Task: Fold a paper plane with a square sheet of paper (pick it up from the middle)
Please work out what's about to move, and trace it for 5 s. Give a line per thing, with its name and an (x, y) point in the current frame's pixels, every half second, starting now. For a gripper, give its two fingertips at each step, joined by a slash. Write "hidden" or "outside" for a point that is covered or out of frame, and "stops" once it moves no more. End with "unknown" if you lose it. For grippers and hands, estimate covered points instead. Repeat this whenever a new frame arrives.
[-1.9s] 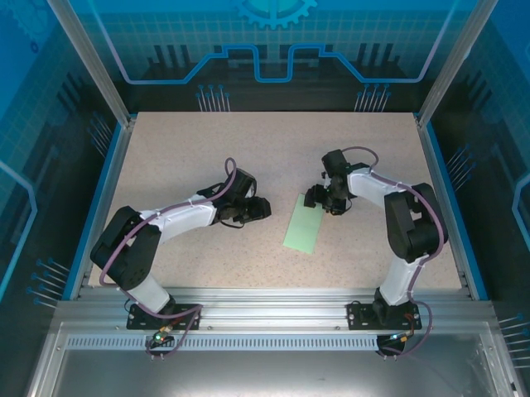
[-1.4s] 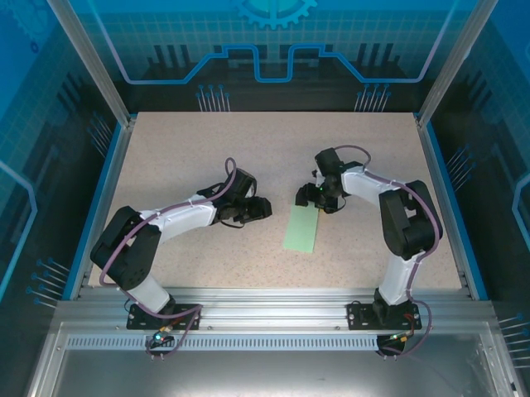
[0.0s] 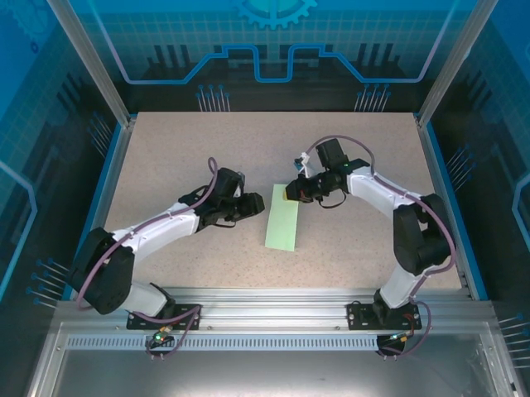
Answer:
robot's left gripper: (249, 210)/(261, 206) (250, 214)/(263, 209) (256, 224)/(269, 219) (258, 227)/(271, 222) (259, 226)/(272, 220) (262, 226)/(275, 221) (261, 235)/(273, 230) (261, 243)/(273, 239) (264, 244)/(275, 240) (267, 239)/(279, 235) (268, 234)/(281, 228)
robot's right gripper: (284, 198)/(285, 198) (283, 199)/(293, 202) (294, 202)/(308, 205) (289, 217)/(299, 220) (289, 221)/(299, 225) stops

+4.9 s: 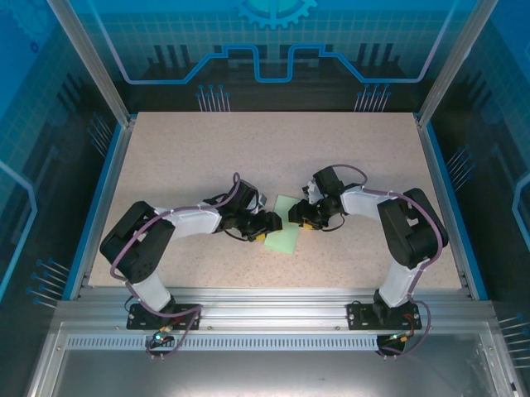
robot's left gripper: (268, 235)/(281, 230) (272, 232)/(280, 227) (272, 229)/(280, 224) (273, 222)/(281, 217) (277, 222)/(283, 217) stops
robot's right gripper: (289, 222)/(299, 225) (289, 221)/(299, 225) (296, 215)/(311, 218) (284, 242)/(301, 234) (261, 252)/(280, 237) (268, 249)/(285, 236) (271, 244)/(283, 236) (276, 240)/(279, 238) (265, 245)/(282, 233) (272, 243)/(286, 234) (276, 241)/(287, 234)

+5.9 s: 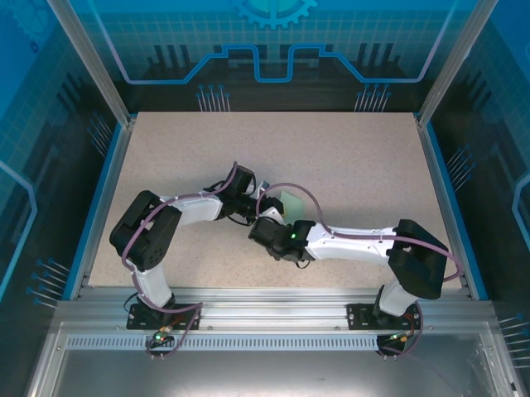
robot's left gripper: (278, 221)/(285, 216) (278, 221)/(285, 216) (278, 222)/(285, 216) (262, 217)/(275, 208) (263, 223)/(271, 219) (278, 230)/(286, 226) (285, 229)/(292, 226) (283, 231)/(290, 229) (283, 232)/(289, 230) (282, 232)/(288, 229) (281, 228)/(290, 225)
robot's right gripper: (279, 239)/(283, 237) (281, 238)/(283, 236) (280, 239)/(280, 239) (284, 233)/(284, 233) (288, 231)/(288, 231) (292, 228)/(293, 228) (294, 226)/(295, 226) (292, 227)/(296, 226) (292, 230)/(298, 229) (293, 231)/(295, 232) (294, 230)/(294, 230)

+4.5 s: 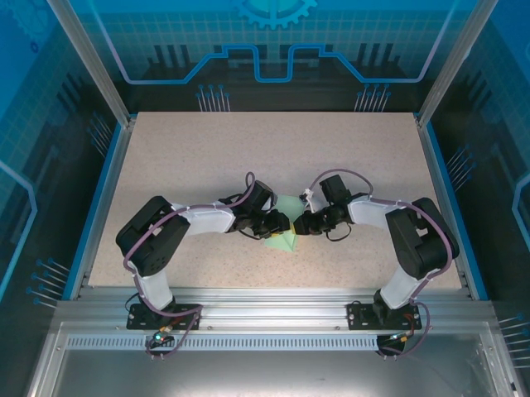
robot's left gripper: (282, 232)/(288, 229) (281, 228)/(290, 225) (280, 226)/(289, 222) (280, 226)/(289, 222) (280, 226)/(289, 223) (281, 227)/(288, 224) (285, 225)/(291, 222) (287, 222)/(293, 219) (285, 227)/(290, 223) stops
robot's right gripper: (293, 231)/(295, 232) (294, 230)/(294, 230) (295, 229)/(295, 229) (297, 230)/(297, 230) (296, 230)/(297, 230) (296, 231)/(297, 231) (296, 231)/(297, 231) (296, 231)/(297, 231) (295, 232)/(297, 232) (296, 226)/(298, 226) (289, 242)/(290, 241)

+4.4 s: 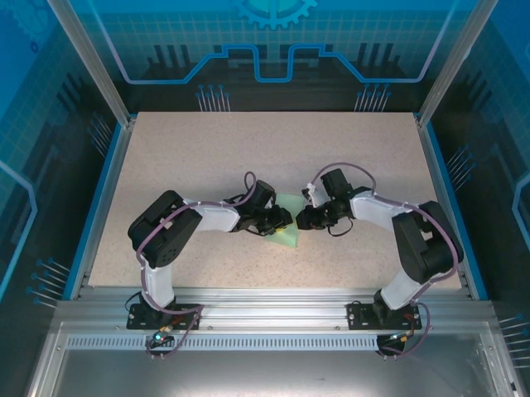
robot's left gripper: (285, 227)/(290, 223) (285, 227)/(290, 223) (285, 227)/(290, 223) (285, 227)/(290, 224) (286, 230)/(292, 226) (286, 229)/(292, 226) (286, 229)/(292, 226) (285, 228)/(291, 225) (277, 218)/(282, 215) (280, 209)/(285, 207) (285, 230)/(288, 229)
robot's right gripper: (296, 226)/(299, 226) (288, 240)/(289, 240) (291, 245)/(293, 245) (291, 247)/(293, 247) (295, 253)/(297, 253) (302, 258)/(305, 258) (292, 249)/(296, 249) (294, 254)/(295, 254) stops

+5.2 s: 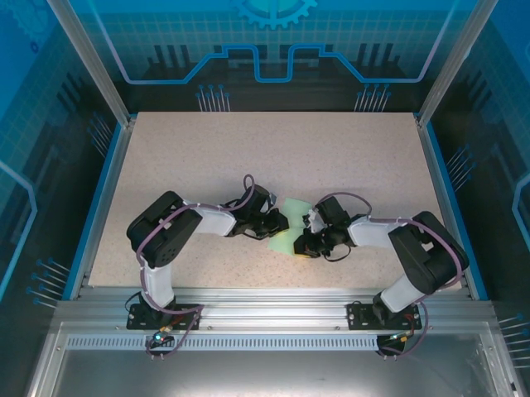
robot's right gripper: (293, 253)/(295, 253) (286, 240)/(287, 240) (296, 241)/(299, 242) (285, 238)/(285, 238) (286, 244)/(287, 244) (295, 255)/(296, 256) (293, 254)/(293, 254) (293, 250)/(295, 251) (293, 249)/(295, 250) (302, 261)/(304, 261) (293, 245)/(294, 245)

